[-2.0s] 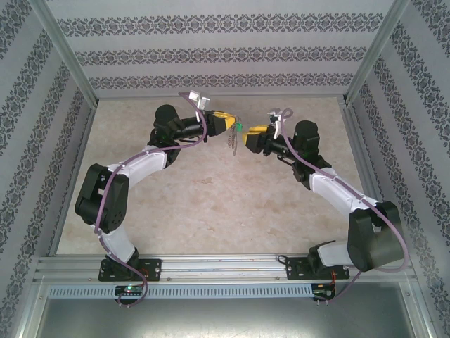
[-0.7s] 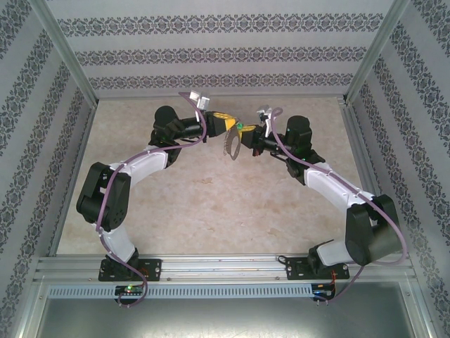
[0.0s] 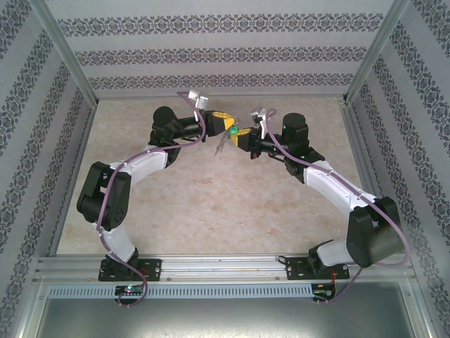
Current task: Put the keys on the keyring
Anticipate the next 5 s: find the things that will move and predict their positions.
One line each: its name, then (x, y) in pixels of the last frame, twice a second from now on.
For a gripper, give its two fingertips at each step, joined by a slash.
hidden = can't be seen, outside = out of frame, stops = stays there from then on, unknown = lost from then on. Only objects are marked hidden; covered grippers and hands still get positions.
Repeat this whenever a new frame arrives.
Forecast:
small metal keyring: (236, 120) (236, 120) (237, 120) (237, 120) (236, 118) (237, 115) (237, 119) (236, 127) (236, 134) stops
green-headed key: (233, 130) (239, 132) (236, 132) (235, 132) (235, 130) (236, 127) (237, 130) (237, 136) (237, 141) stops
oval metal key holder with wire loops: (223, 142) (239, 145) (239, 142) (237, 144) (234, 142) (229, 137) (228, 139) (230, 146) (232, 152) (237, 151) (236, 151)
robot's left gripper: (233, 120)/(233, 120) (233, 120)/(233, 120) (234, 120)/(234, 120) (234, 120)/(234, 120) (233, 119)/(233, 119) (232, 116)/(232, 119) (218, 107)/(221, 114) (224, 117)/(227, 124) (231, 129)/(233, 135) (234, 131)/(236, 136) (235, 132)/(236, 134)
robot's right gripper: (232, 137)/(232, 137) (246, 133)/(251, 129) (244, 122)/(247, 118) (238, 123)/(239, 121) (237, 120)/(238, 119) (237, 118)/(237, 118) (240, 115)/(240, 115) (236, 131)/(236, 131) stops

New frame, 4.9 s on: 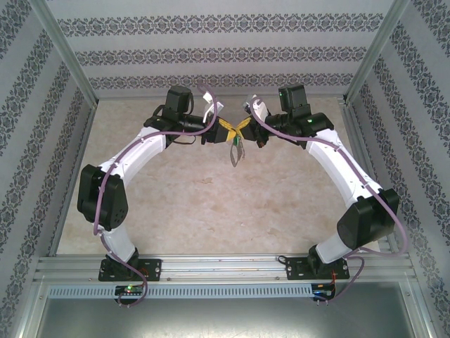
small metal keyring: (236, 132) (237, 130) (236, 126) (235, 122) stops
green-headed key: (236, 141) (239, 139) (237, 135) (236, 131) (236, 131) (237, 130) (237, 129) (234, 132) (231, 135) (233, 134) (237, 133)
oval metal key holder with wire loops: (237, 151) (233, 150) (232, 147) (231, 144) (234, 142) (232, 143) (229, 143) (225, 140) (218, 136) (223, 139) (233, 144)
robot's left gripper: (235, 132)/(235, 135) (236, 131)/(236, 131) (235, 131)/(235, 131) (234, 123)/(234, 123) stops
robot's right gripper: (237, 131)/(237, 130) (238, 129)/(238, 128) (259, 121)/(266, 116) (245, 137)/(253, 131) (237, 140)/(246, 133) (234, 134)/(241, 128) (236, 132)/(236, 132) (234, 135)/(235, 135) (232, 135)/(232, 134) (232, 133)/(233, 133) (244, 141)/(248, 136)

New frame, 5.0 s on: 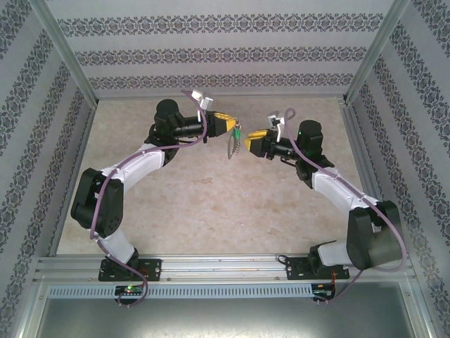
robot's left gripper: (235, 122)/(235, 122) (235, 121)/(235, 121) (235, 121)/(235, 121) (235, 121)/(235, 121) (235, 121)/(235, 121) (234, 119)/(235, 123) (226, 111)/(230, 120) (230, 109)/(232, 117) (232, 113)/(233, 119) (236, 118)/(237, 123) (238, 122)/(238, 123)
robot's right gripper: (244, 141)/(248, 136) (252, 124)/(257, 121) (242, 119)/(245, 116) (240, 117)/(242, 115) (237, 119)/(238, 117) (238, 119)/(239, 119) (242, 107)/(242, 107) (240, 117)/(241, 117) stops

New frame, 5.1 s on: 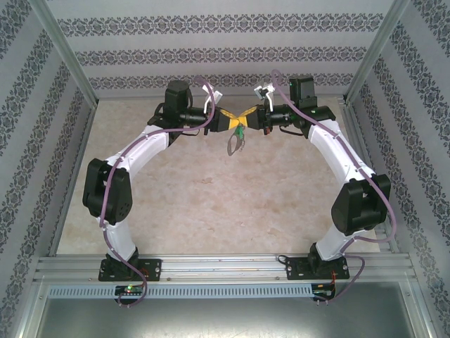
oval metal key holder with wire loops: (236, 140) (238, 140) (240, 139) (237, 141) (237, 140) (240, 139) (230, 140) (230, 137) (233, 137) (234, 133) (245, 136)
robot's left gripper: (238, 122)/(238, 122) (239, 122)/(239, 122) (237, 119)/(237, 119) (238, 119)/(238, 119) (238, 119)/(238, 119) (239, 119)/(239, 119) (239, 120)/(239, 120) (238, 119)/(238, 119) (239, 116)/(239, 116) stops
robot's right gripper: (239, 120)/(239, 120) (245, 117)/(249, 112) (250, 121)/(254, 118) (242, 125)/(244, 122) (243, 124)/(243, 123) (244, 125)/(244, 125) (240, 127)/(240, 127) (241, 126)/(241, 125) (240, 124)/(240, 123) (238, 121)/(238, 121) (254, 127)/(255, 125)

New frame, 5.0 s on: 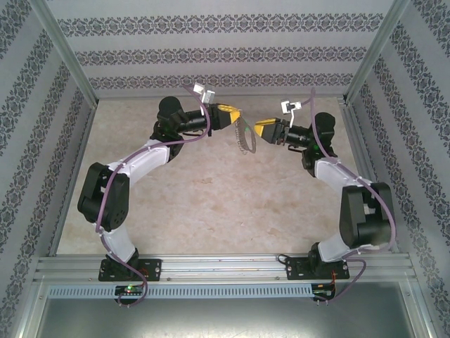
small metal keyring: (240, 113) (240, 112) (240, 113) (240, 113) (240, 114) (240, 114) (239, 120) (238, 125) stops
green-headed key: (243, 123) (242, 123) (238, 124) (238, 125) (241, 126) (242, 125) (241, 130) (240, 135) stops
oval metal key holder with wire loops: (245, 136) (238, 132) (238, 137) (238, 137) (237, 136) (238, 137) (237, 142) (237, 147) (236, 151) (234, 150) (240, 146)
robot's left gripper: (239, 113)/(239, 113) (238, 112)/(238, 112) (238, 113)/(238, 113) (238, 114)/(238, 114) (238, 114)/(238, 114) (238, 113)/(238, 114) (231, 112)/(233, 120) (231, 118)/(233, 127) (235, 121)/(237, 129) (238, 127)/(239, 131) (239, 128)/(239, 129)
robot's right gripper: (254, 127)/(256, 125) (246, 130)/(251, 125) (246, 120)/(251, 116) (244, 116)/(247, 113) (241, 115)/(243, 112) (242, 113)/(242, 113) (245, 110)/(245, 110) (242, 124)/(242, 124) stops

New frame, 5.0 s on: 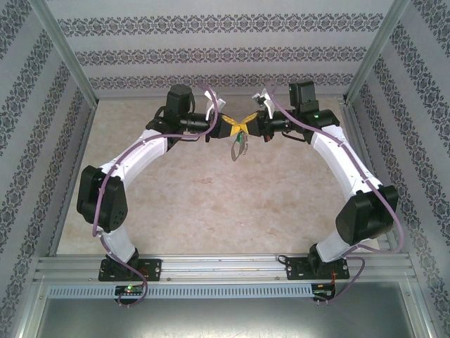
green-headed key: (239, 138) (241, 137) (240, 133) (240, 132) (240, 131) (241, 129) stops
robot's right gripper: (240, 126)/(241, 126) (252, 126)/(259, 122) (245, 138)/(254, 133) (237, 140)/(246, 134) (238, 136)/(248, 131) (239, 132)/(247, 127) (238, 132)/(239, 131) stops

